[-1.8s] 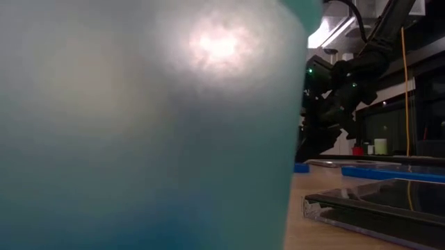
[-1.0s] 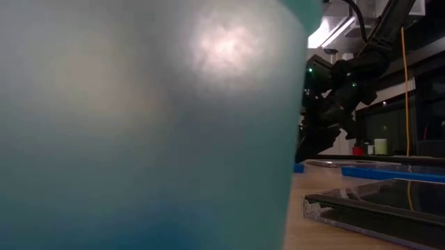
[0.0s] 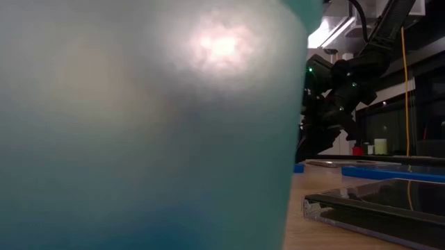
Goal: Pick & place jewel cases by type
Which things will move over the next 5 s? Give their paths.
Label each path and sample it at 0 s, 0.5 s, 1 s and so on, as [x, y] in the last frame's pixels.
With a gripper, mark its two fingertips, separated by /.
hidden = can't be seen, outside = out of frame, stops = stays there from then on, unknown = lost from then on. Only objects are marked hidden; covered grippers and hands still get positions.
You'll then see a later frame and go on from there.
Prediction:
robot's left gripper: [218, 162]/[233, 150] [228, 164]/[243, 152] [229, 160]/[244, 148] [228, 157]/[243, 144] [230, 141]/[243, 131] [252, 118]/[264, 106] [252, 119]/[259, 112] [247, 122]/[249, 120] [240, 107]/[241, 106] [238, 73]/[238, 72] [237, 39]/[237, 39]
robot's right gripper: [291, 161]/[291, 161] [293, 162]/[292, 162] [294, 164]/[293, 164] [292, 163]/[292, 163] [292, 164]/[292, 164] [286, 162]/[285, 162] [288, 165]/[288, 165] [288, 166]/[288, 166] [290, 151]/[289, 151] [282, 115]/[282, 115] [282, 72]/[282, 72]

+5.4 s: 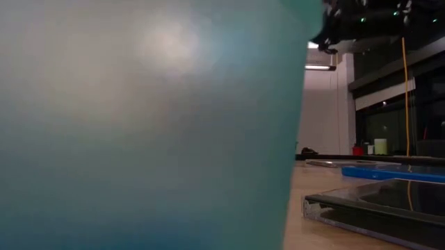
robot's left gripper: [237, 11]/[237, 10] outside outside outside outside outside outside outside outside outside outside
robot's right gripper: [292, 32]/[292, 32] [300, 15]/[300, 15] [300, 16]/[300, 16] [300, 20]/[300, 20] [300, 21]/[300, 21] [300, 21]/[300, 21] [300, 21]/[300, 21] [300, 23]/[300, 23] [300, 28]/[300, 28] stops

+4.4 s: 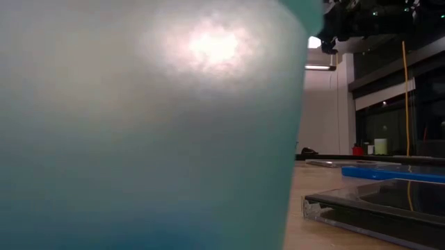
robot's left gripper: outside outside outside outside outside outside outside outside outside [170, 59]/[173, 56] [170, 71]/[185, 59]
robot's right gripper: [300, 28]/[300, 28] [300, 28]/[300, 28] [301, 33]/[301, 33] [304, 34]/[304, 34] [317, 22]/[317, 23] [318, 21]/[318, 21] [318, 21]/[318, 21] [318, 21]/[318, 21] [320, 23]/[319, 23] stops

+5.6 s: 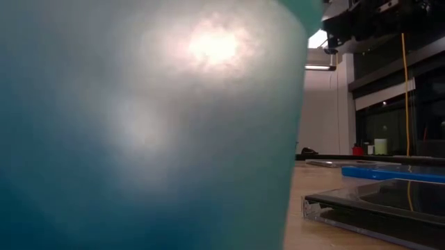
blue plastic disc case: [405, 173] [405, 173] [405, 173] [403, 173] [392, 173] [381, 172] [358, 172] [296, 168] [280, 166] [284, 166] [290, 166]
black and clear jewel case: [403, 211] [403, 211] [403, 211] [403, 211] [399, 212] [396, 213] stops
robot's left gripper: [104, 61]/[154, 21] [79, 17]/outside [149, 33]/[164, 20] [170, 45]/[170, 45] [172, 34]/[172, 34] [182, 31]/[182, 31] [183, 31]/[183, 31] [185, 44]/[185, 44] [194, 76]/[194, 76] [207, 89]/[210, 85] [225, 121]/[237, 104]
robot's right gripper: [321, 26]/[321, 26] [324, 30]/[324, 30] [342, 56]/[342, 56] [377, 89]/[377, 89] outside outside [363, 167]/[363, 168] [290, 160]/[290, 160] [267, 148]/[267, 148] [290, 156]/[290, 156] [305, 146]/[305, 146]

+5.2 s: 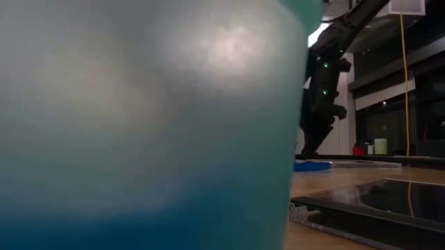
blue plastic disc case: [292, 166] [292, 166] [285, 166] [270, 167] [265, 167] [268, 167] hidden hidden hidden hidden hidden
robot's left gripper: [234, 116]/[244, 98] [221, 134]/[233, 118] [209, 145]/[223, 131] [197, 156]/[212, 144] [216, 168]/[230, 155] [228, 161]/[241, 148] [243, 123]/[253, 109] [245, 121]/[254, 107] [251, 115]/[261, 100] [253, 112]/[259, 104] [249, 117]/[249, 117]
robot's right gripper: [309, 155]/[309, 155] [308, 163]/[308, 163] [301, 164]/[301, 164] [292, 164]/[292, 164] [292, 165]/[291, 165] [295, 167]/[295, 167] [295, 167]/[295, 167] [293, 166]/[293, 166] stops

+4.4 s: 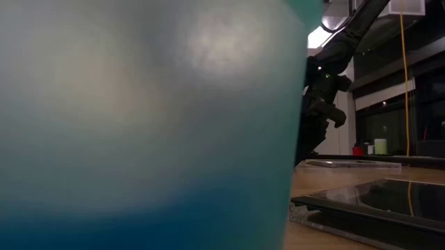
robot's left gripper: [255, 110]/[262, 99] [250, 116]/[250, 116] [246, 117]/[246, 117] [234, 119]/[234, 119] [231, 113]/[231, 113] [231, 111]/[231, 111] [240, 101]/[240, 101] [242, 107]/[250, 94] [248, 105]/[257, 91] [227, 129]/[234, 121] [231, 128]/[236, 123]
robot's right gripper: [291, 165]/[291, 165] [291, 165]/[291, 165] [292, 165]/[292, 165] [293, 165]/[292, 165] [301, 172]/[301, 172] [299, 172]/[299, 172] [293, 169]/[293, 169] stops

